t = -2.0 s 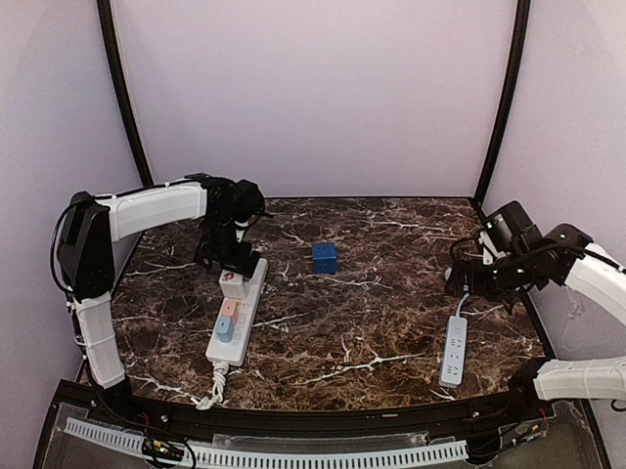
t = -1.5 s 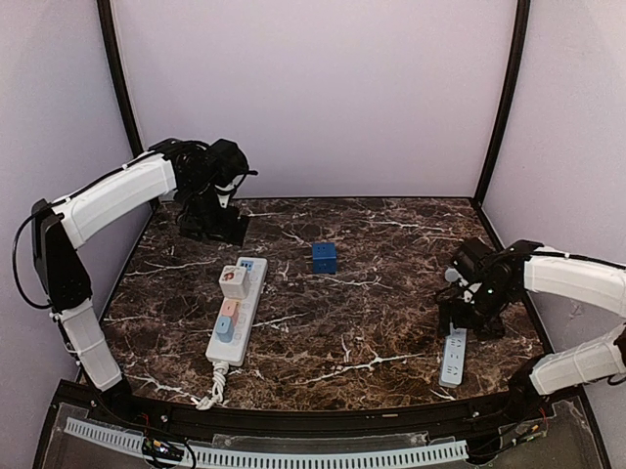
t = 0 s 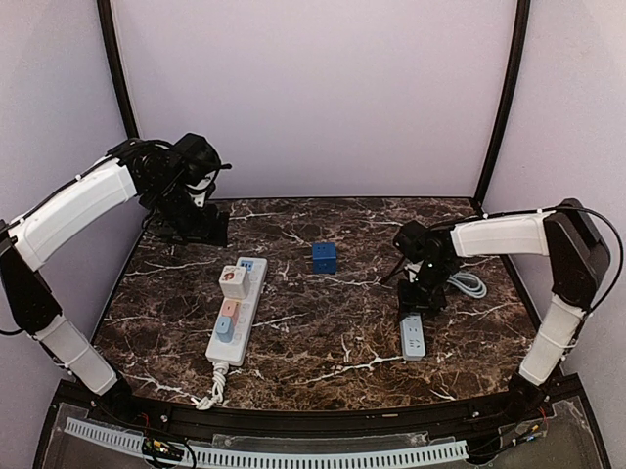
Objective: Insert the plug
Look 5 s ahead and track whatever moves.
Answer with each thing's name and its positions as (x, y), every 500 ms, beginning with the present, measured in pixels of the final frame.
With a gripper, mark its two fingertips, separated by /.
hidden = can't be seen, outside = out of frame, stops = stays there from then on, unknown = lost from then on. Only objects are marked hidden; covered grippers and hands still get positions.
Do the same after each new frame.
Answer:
dark blue cube socket adapter: (324, 258) (324, 258) (324, 258) (324, 258) (324, 258) (324, 258) (324, 258) (324, 258) (328, 257) (328, 233) (327, 211)
small light blue power strip: (412, 327) (391, 323) (373, 319) stops
robot's left gripper: (187, 243)/(225, 245) (189, 244)/(226, 246) (217, 225)/(250, 232) (262, 211)/(285, 227) (291, 217)/(300, 242) (305, 234)/(312, 256) (312, 237)/(319, 261) (315, 246)/(320, 265) (318, 249)/(323, 261) (316, 221)/(325, 231) (308, 209)/(319, 218)
robot's right gripper: (400, 319)/(416, 320) (380, 317)/(396, 317) (356, 310)/(388, 312) (370, 286)/(406, 288) (395, 292)/(431, 291) (400, 294)/(438, 295) (405, 303)/(442, 303) (406, 308)/(443, 308) (407, 308)/(444, 308) (398, 269)/(434, 268) (378, 239)/(410, 241)

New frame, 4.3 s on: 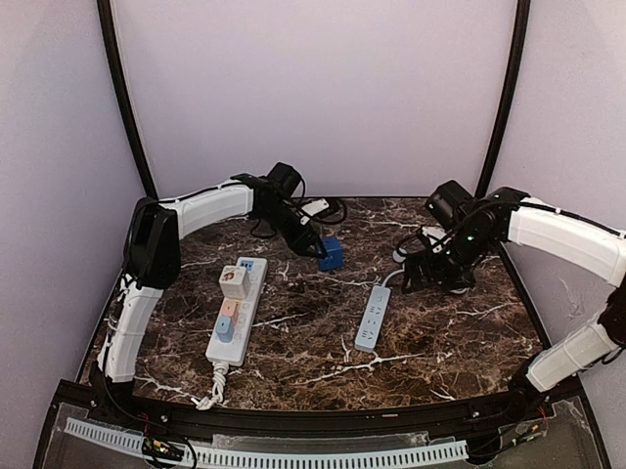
dark blue cube socket adapter: (330, 253) (326, 204) (329, 222) (341, 207) (353, 196) (358, 215) (364, 234) (371, 248) stops
robot's left gripper: (318, 244)/(324, 255) (308, 199)/(319, 208) (307, 216)/(320, 224) (324, 197)/(333, 197) (332, 196)/(336, 197) (337, 208)/(340, 217) (348, 224)/(350, 238) (356, 238)/(360, 256) stops
robot's right gripper: (404, 290)/(441, 289) (385, 245)/(420, 245) (370, 225)/(401, 230) (385, 187)/(416, 207) (386, 181)/(406, 220) (382, 182)/(401, 225) (376, 200)/(398, 243) (373, 224)/(397, 263) (373, 234)/(393, 267) (374, 236)/(388, 262) (374, 237)/(387, 263)

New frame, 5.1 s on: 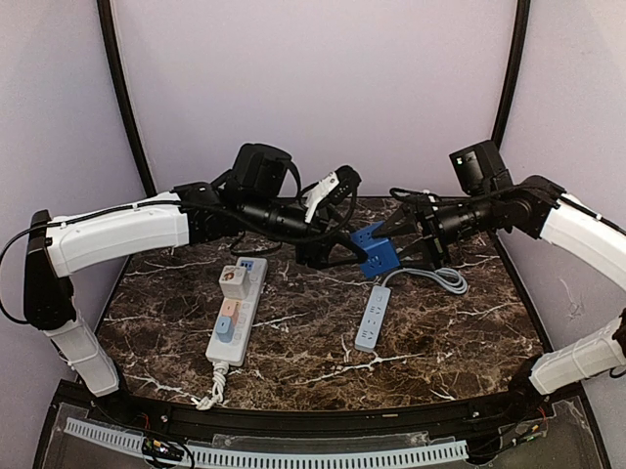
dark blue cube socket adapter: (375, 249) (379, 265) (394, 280) (387, 307) (378, 319) (377, 320) (374, 321) stops
robot's left gripper: (359, 238)/(364, 256) (348, 218)/(364, 252) (300, 204)/(326, 234) (252, 234)/(289, 249) (210, 258)/(246, 259) (207, 270)/(242, 268) stops
robot's right gripper: (374, 238)/(387, 263) (376, 251)/(391, 275) (388, 266)/(408, 287) (378, 296)/(402, 312) (367, 310)/(392, 324) (366, 311)/(391, 324) (363, 313)/(387, 326) stops

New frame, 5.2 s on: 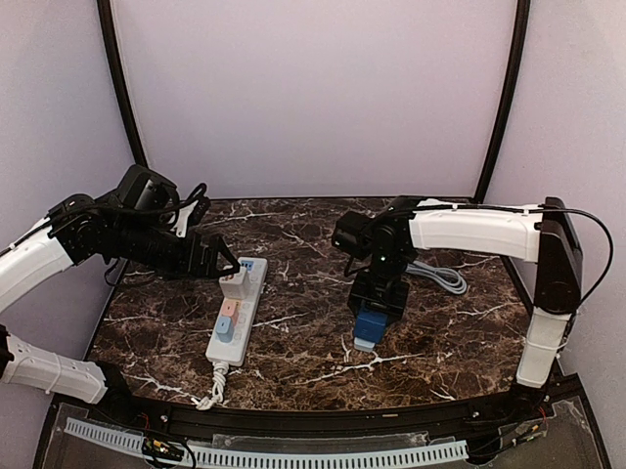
robot's right gripper: (358, 317)/(384, 325) (357, 318)/(383, 325) (356, 319)/(382, 326) (356, 320)/(382, 327) (356, 322)/(382, 331) (354, 324)/(380, 331) (355, 328)/(381, 334) (356, 330)/(382, 336) (356, 330)/(382, 336) (355, 325)/(382, 331) (349, 323)/(390, 329)

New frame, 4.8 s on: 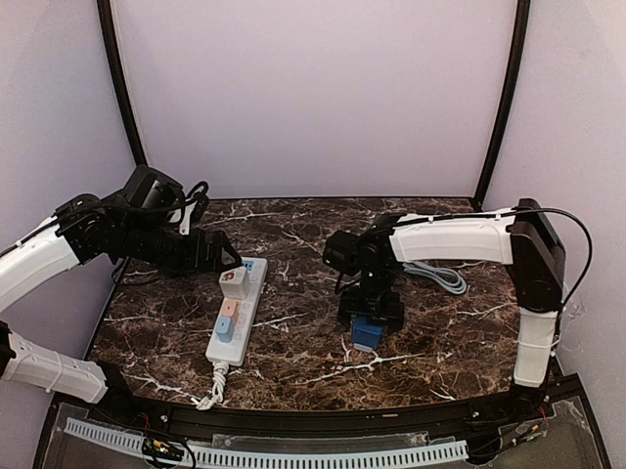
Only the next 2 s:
robot's left gripper: (203, 267)/(239, 261) (199, 250)/(237, 241) (186, 229)/(227, 219) (157, 202)/(201, 206) (137, 206)/(177, 211)
robot's right gripper: (350, 327)/(388, 333) (358, 298)/(401, 305) (373, 258)/(415, 262) (389, 213)/(428, 214) (381, 183)/(419, 188)

